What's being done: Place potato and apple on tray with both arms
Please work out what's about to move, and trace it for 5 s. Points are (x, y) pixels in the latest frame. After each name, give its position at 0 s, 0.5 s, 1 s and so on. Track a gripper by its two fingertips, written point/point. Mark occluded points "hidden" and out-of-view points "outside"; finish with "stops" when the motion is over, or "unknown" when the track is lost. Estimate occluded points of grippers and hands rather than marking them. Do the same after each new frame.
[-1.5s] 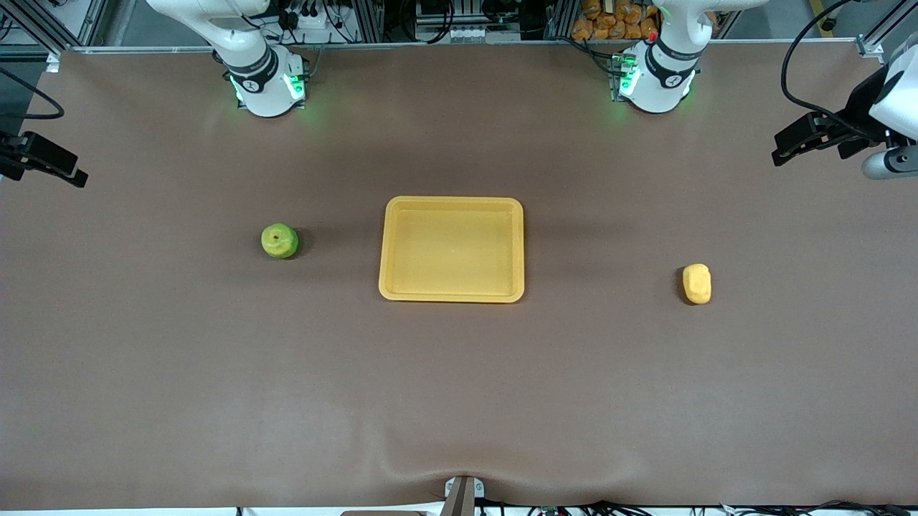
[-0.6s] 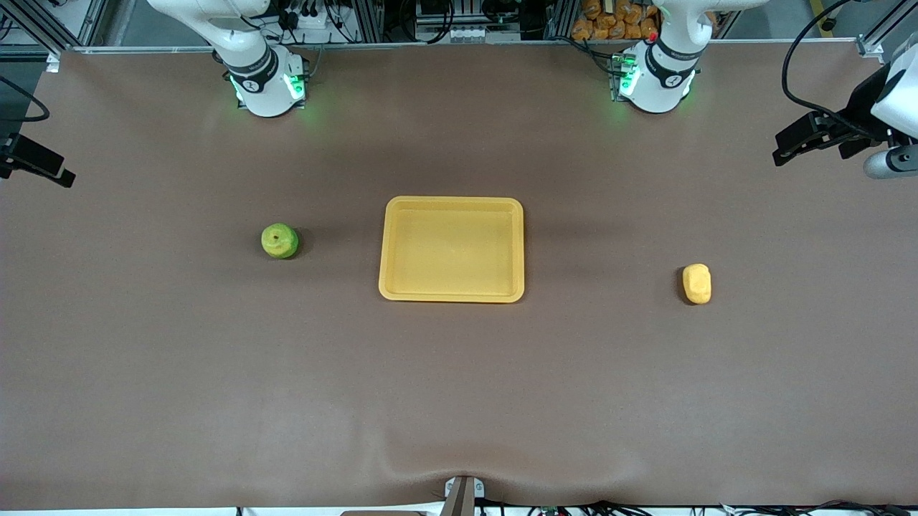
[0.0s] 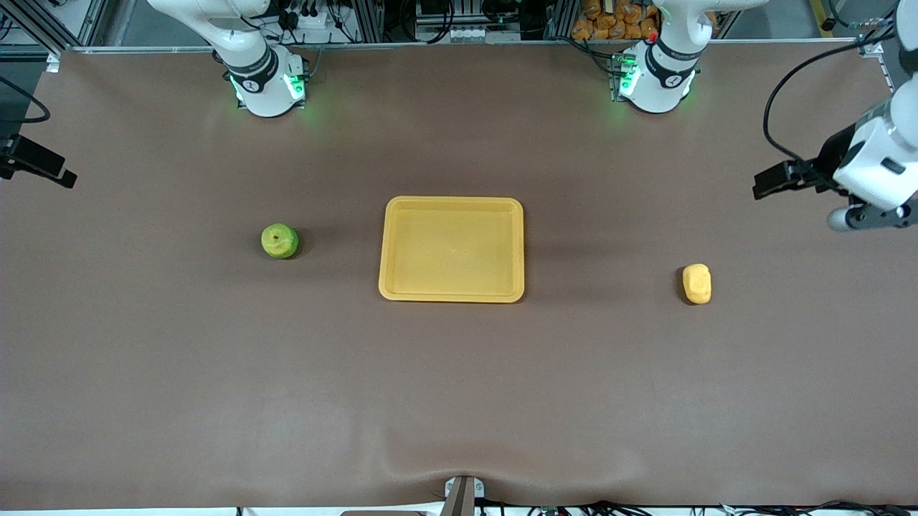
robot's left gripper: (762, 198)/(820, 191) (748, 237)/(803, 230) (738, 266)/(788, 259) (716, 275)/(762, 270) (699, 279)/(742, 275) (695, 282)/(736, 278) (696, 287)/(736, 283) (692, 290)/(731, 286) (689, 290)/(728, 287) (686, 292)/(724, 288) (692, 292)/(714, 290)
robot's right gripper: (16, 174)/(73, 182) (20, 178)/(77, 186) (28, 182)/(84, 190) (50, 193)/(104, 200) (66, 205)/(118, 212) (88, 221)/(137, 227) (119, 236)/(167, 241) (152, 245)/(196, 248) (180, 254)/(223, 256) (207, 254)/(247, 254) (232, 249)/(271, 249)

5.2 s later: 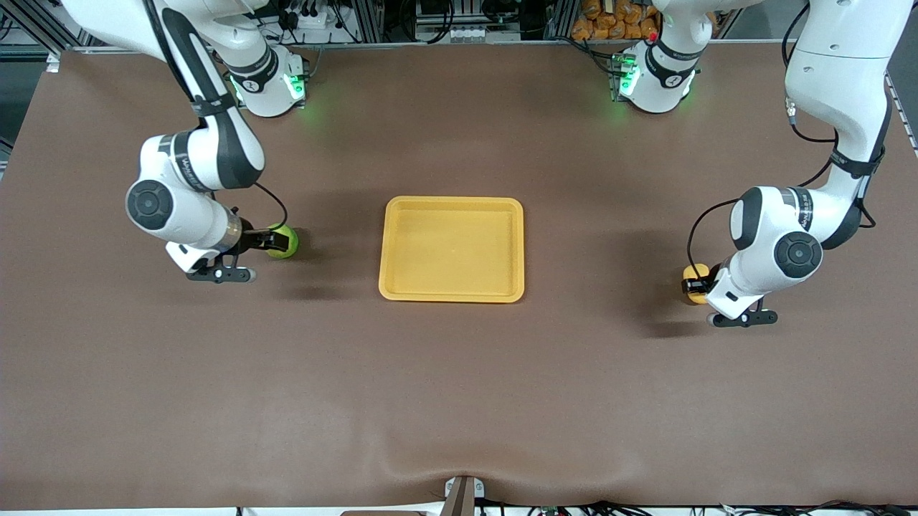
green apple: (280, 241) (280, 241) (280, 241) (280, 241) (280, 241) (282, 241) (283, 241) (283, 240) (302, 237) (337, 234) (376, 232)
yellow potato: (697, 284) (679, 281) (659, 278) (641, 274) hidden hidden (506, 258) (502, 257) (502, 257) hidden (502, 257)
robot's left gripper: (692, 292)/(714, 290) (684, 294)/(706, 293) (653, 287)/(675, 286) (622, 280)/(646, 280) (566, 267)/(590, 268) (511, 258)/(534, 259) (493, 259)/(514, 259) (490, 259)/(512, 259) (486, 262)/(519, 262) (495, 278)/(535, 276) (564, 293)/(609, 285)
robot's right gripper: (243, 246)/(281, 247) (249, 245)/(286, 246) (252, 242)/(288, 243) (255, 239)/(291, 240) (258, 242)/(293, 244) (267, 243)/(298, 243) (267, 242)/(298, 242) (261, 243)/(294, 243) (283, 240)/(317, 240) (318, 234)/(353, 235) (356, 229)/(391, 232)

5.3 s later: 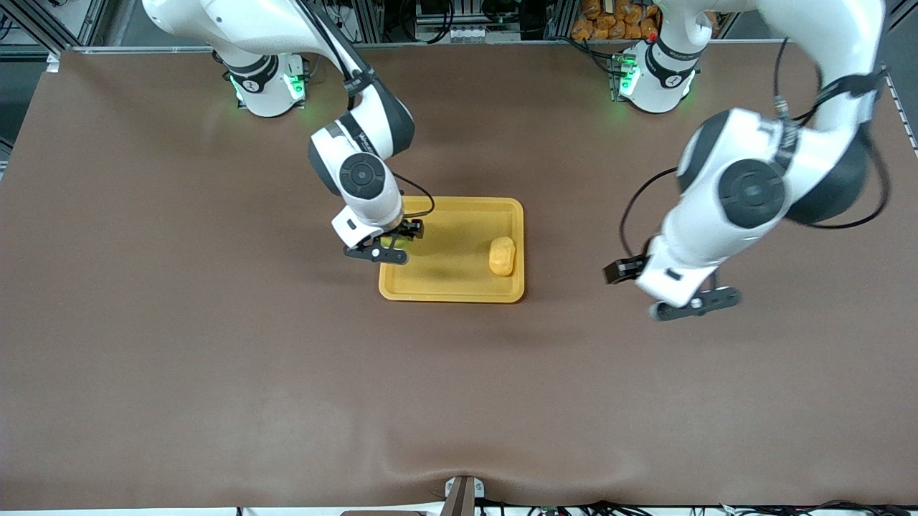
robot's left gripper: (620, 281)/(668, 270) (688, 245)/(742, 235) (731, 208)/(792, 199) (754, 193)/(818, 186) (765, 185)/(830, 177) (782, 164)/(848, 160) (772, 163)/(838, 159) (775, 158)/(840, 153) (772, 154)/(837, 147) stops
robot's right gripper: (376, 232)/(409, 237) (392, 238)/(423, 243) (393, 242)/(426, 248) (390, 241)/(426, 249) (376, 241)/(415, 251) (349, 245)/(391, 256) (297, 248)/(342, 265) (238, 241)/(286, 258) (152, 234)/(207, 239) (91, 202)/(147, 210) (60, 178)/(116, 185)

